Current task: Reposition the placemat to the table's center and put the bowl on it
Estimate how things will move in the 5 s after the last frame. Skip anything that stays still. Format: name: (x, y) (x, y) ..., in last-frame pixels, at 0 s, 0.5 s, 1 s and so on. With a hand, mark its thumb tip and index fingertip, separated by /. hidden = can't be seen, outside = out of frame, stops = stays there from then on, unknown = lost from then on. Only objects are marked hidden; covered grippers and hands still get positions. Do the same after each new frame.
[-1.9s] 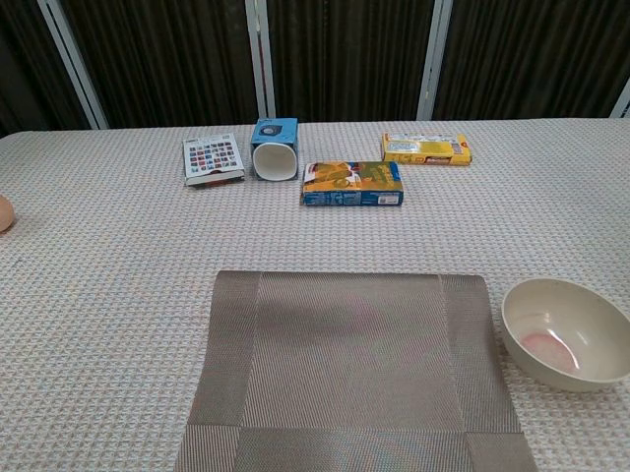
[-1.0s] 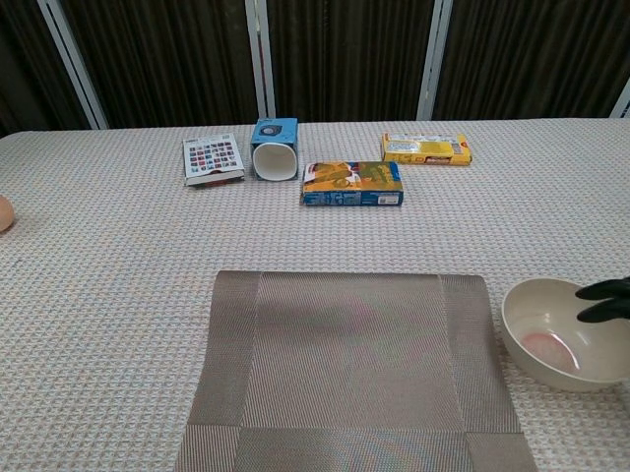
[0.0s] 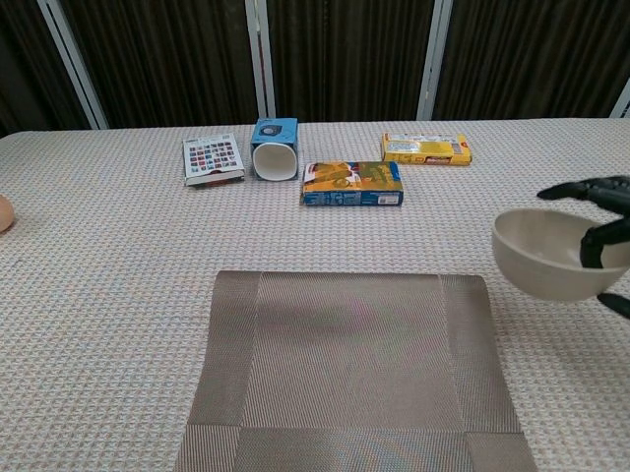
beige bowl: (561, 255) (615, 166) (628, 192) (628, 206) (628, 214) stops
left robot hand: outside outside outside outside (38, 343)/(85, 258) (119, 462)/(187, 417) (152, 470)/(204, 447) (166, 470)/(214, 452) (180, 470)/(215, 462) (192, 454)/(209, 460) (231, 347)/(242, 356)
right robot hand: (598, 296)/(594, 269) (628, 192)/(628, 162) outside outside outside outside outside outside outside outside outside

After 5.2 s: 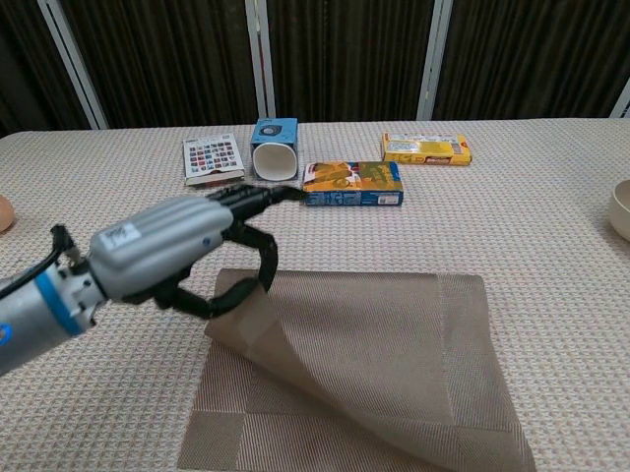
brown woven placemat: (352, 364) (358, 287) (333, 300) (335, 302) (335, 302) (334, 302) (333, 301) (332, 300) (330, 298) (374, 334) (463, 326)
left robot hand: (254, 282)/(265, 289) (239, 120)/(246, 111) (150, 137)/(157, 144) (107, 166)/(126, 63) outside outside outside outside outside outside outside
right robot hand: outside outside outside outside (607, 376)/(502, 271) (559, 429)/(442, 318) (525, 422)/(416, 316) (503, 402)/(422, 334) (482, 369)/(443, 359) (522, 339)/(509, 363) (610, 248)/(602, 261)

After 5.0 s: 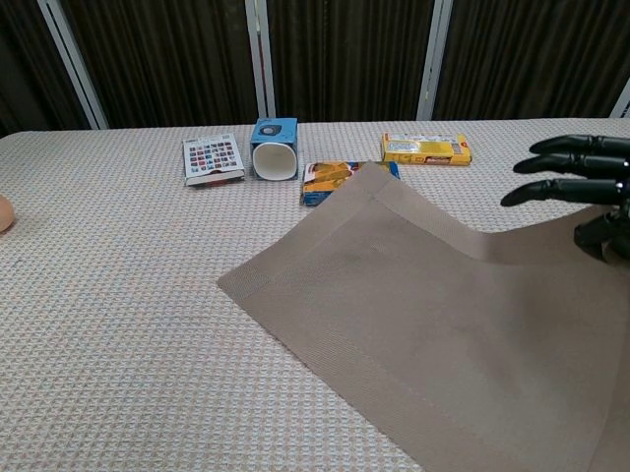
brown woven placemat: (463, 326) (459, 267) (446, 264) (445, 266) (445, 266) (445, 266) (445, 266) (446, 266) (450, 266) (457, 265) (463, 264)
left robot hand: outside outside outside (77, 258)/(144, 149) (187, 310)/(255, 235) (238, 322)/(297, 264) (259, 327)/(311, 277) (246, 323)/(301, 273) (255, 323)/(308, 284) (265, 319)/(309, 296) (275, 311)/(307, 306)
right robot hand: (610, 248)/(602, 261) (568, 160)/(561, 171) (616, 135)/(541, 39) outside outside outside outside outside outside outside outside

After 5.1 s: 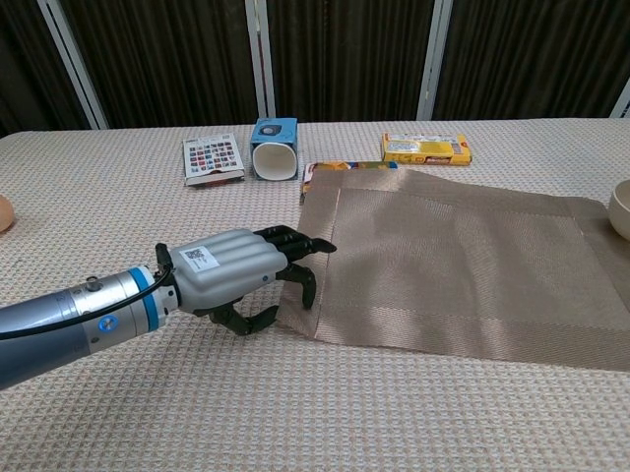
beige bowl: (628, 214) (628, 214) (628, 214) (628, 214) (628, 214) (628, 214) (628, 214) (628, 214) (628, 214) (628, 213) (620, 198)
brown woven placemat: (464, 264) (459, 268) (457, 275) (412, 304) (372, 326) (353, 335) (346, 337) stops
left robot hand: (277, 309)/(307, 308) (287, 309)/(298, 317) (293, 312)/(307, 319) (231, 350)/(243, 360) (164, 376)/(175, 389) (98, 390)/(154, 330) (53, 399)/(159, 256) outside outside outside outside

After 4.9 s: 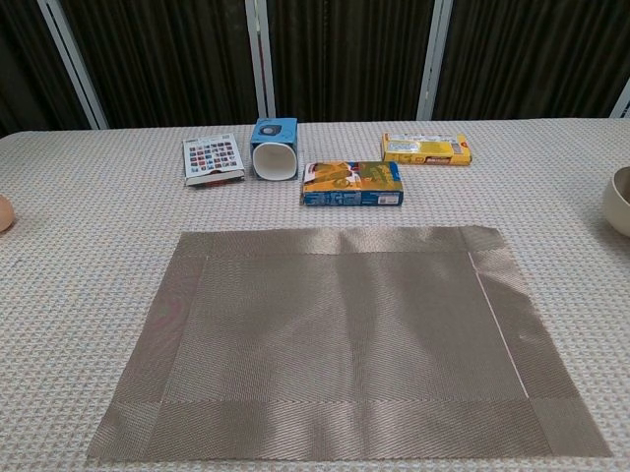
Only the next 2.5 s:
beige bowl: (628, 206) (579, 169) (431, 216) (358, 266) (362, 279) (359, 279)
right robot hand: outside (589, 211)/(597, 193) (459, 256)/(461, 238) (403, 305)/(357, 262) (489, 269)/(390, 165) (593, 196)/(514, 59)

